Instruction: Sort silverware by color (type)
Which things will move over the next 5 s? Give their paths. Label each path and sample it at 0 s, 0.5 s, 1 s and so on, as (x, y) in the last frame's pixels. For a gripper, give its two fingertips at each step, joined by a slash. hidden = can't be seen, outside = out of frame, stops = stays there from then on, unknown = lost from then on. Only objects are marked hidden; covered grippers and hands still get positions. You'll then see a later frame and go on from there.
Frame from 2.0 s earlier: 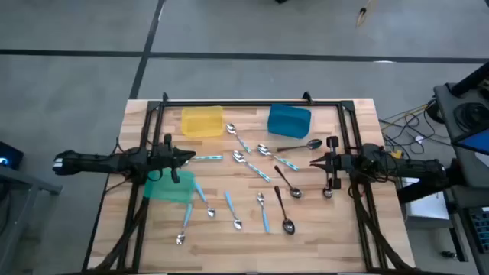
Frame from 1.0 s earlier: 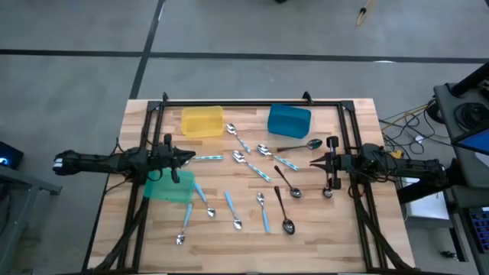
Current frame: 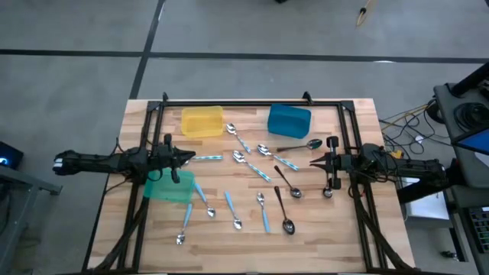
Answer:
robot's left gripper: (196, 153)/(196, 153) (196, 153)/(196, 153) (196, 153)/(196, 153) (196, 153)/(196, 153) (196, 153)/(196, 153) (196, 153)/(196, 153) (194, 149)/(194, 149) (189, 143)/(189, 143) (176, 137)/(176, 137) (184, 138)/(184, 138) (195, 131)/(195, 131)
robot's right gripper: (307, 166)/(307, 166) (307, 166)/(307, 166) (307, 166)/(307, 166) (307, 166)/(307, 166) (307, 166)/(307, 166) (307, 166)/(307, 166) (307, 161)/(307, 160) (301, 158)/(301, 158) (293, 154)/(293, 154) (290, 157)/(291, 157) (311, 166)/(312, 165)

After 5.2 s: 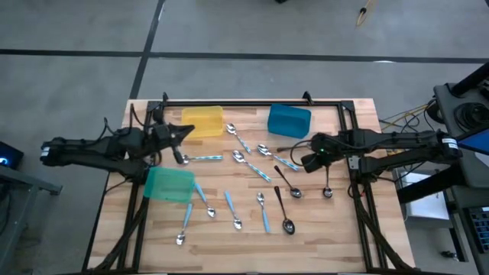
small black spoon: (328, 180) (328, 180) (328, 180) (327, 180) (327, 180) (327, 180) (327, 180) (324, 179) (296, 165) (253, 140) (230, 123)
robot's right gripper: (309, 165)/(309, 165) (291, 156)/(291, 156) (314, 183)/(315, 183) (329, 179)/(330, 179) (325, 178)/(332, 176) (324, 178)/(330, 175) (326, 178)/(329, 178) (324, 177)/(325, 176) (294, 164)/(294, 164) (249, 133)/(249, 133) (218, 111)/(218, 111)

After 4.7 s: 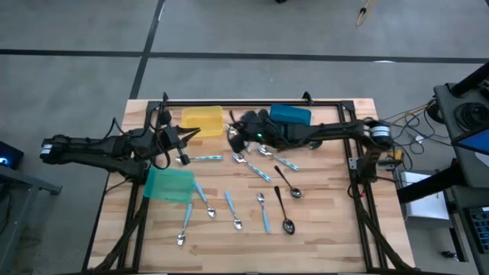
small black spoon: (235, 128) (227, 119) (218, 110) (209, 101) (207, 105) (205, 109) (207, 113) (209, 113) (210, 115) stops
robot's left gripper: (200, 129)/(200, 129) (193, 127)/(193, 128) (192, 127)/(192, 127) (192, 127)/(192, 127) (188, 121)/(188, 121) (184, 119)/(184, 119) stops
robot's right gripper: (232, 123)/(233, 123) (215, 105)/(215, 105) (214, 94)/(214, 94) (211, 97)/(211, 97) (206, 102)/(207, 103) (207, 105)/(207, 105) (209, 109)/(210, 109) (210, 109)/(210, 109) (212, 110)/(212, 110) stops

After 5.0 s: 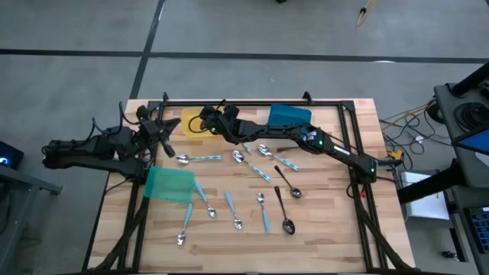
small black spoon: (212, 115) (209, 118) (206, 121) (202, 124) stops
robot's left gripper: (181, 119)/(181, 119) (181, 119)/(181, 120) (181, 119)/(181, 120) (181, 120)/(181, 120) (181, 120)/(181, 120) (186, 123)/(186, 123) (210, 132)/(210, 132) (214, 127)/(214, 127) (205, 135)/(205, 135) (208, 157)/(208, 157) (211, 157)/(211, 161)
robot's right gripper: (215, 110)/(215, 110) (216, 109)/(216, 109) (214, 109)/(217, 110) (213, 108)/(218, 110) (209, 120)/(213, 116) (251, 165)/(251, 158) (257, 174)/(257, 167) (268, 166)/(268, 159) (275, 163)/(275, 156) (275, 158)/(275, 152) (276, 159)/(276, 152)

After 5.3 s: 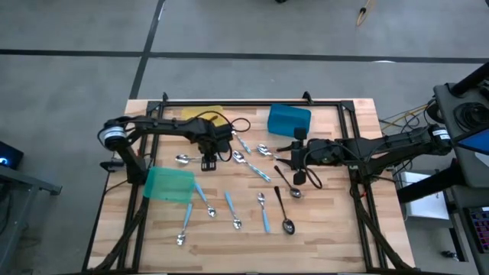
spoon with blue checkered handle: (199, 158) (199, 158) (199, 159) (202, 156) (206, 150) (189, 167) (168, 183) (171, 183) stops
robot's left gripper: (212, 153)/(212, 160) (211, 157)/(211, 163) (211, 160)/(211, 161) (215, 157)/(215, 158) (219, 151)/(219, 152) (201, 166)/(201, 167) (182, 179)/(182, 180) stops

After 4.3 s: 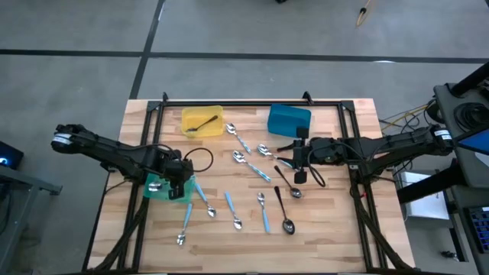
robot's left gripper: (184, 179)/(184, 180) (184, 178)/(184, 181) (190, 175)/(190, 178) (209, 168)/(209, 171) (214, 151)/(214, 154) (206, 144)/(206, 148) stops
robot's right gripper: (277, 158)/(277, 151) (277, 158)/(277, 151) (275, 156)/(276, 149) (269, 158)/(271, 153) (265, 161)/(268, 155) (279, 171)/(283, 166) (284, 160)/(289, 158) (282, 150)/(287, 148) (279, 153)/(284, 151) (274, 150)/(279, 148) (276, 146)/(282, 145)

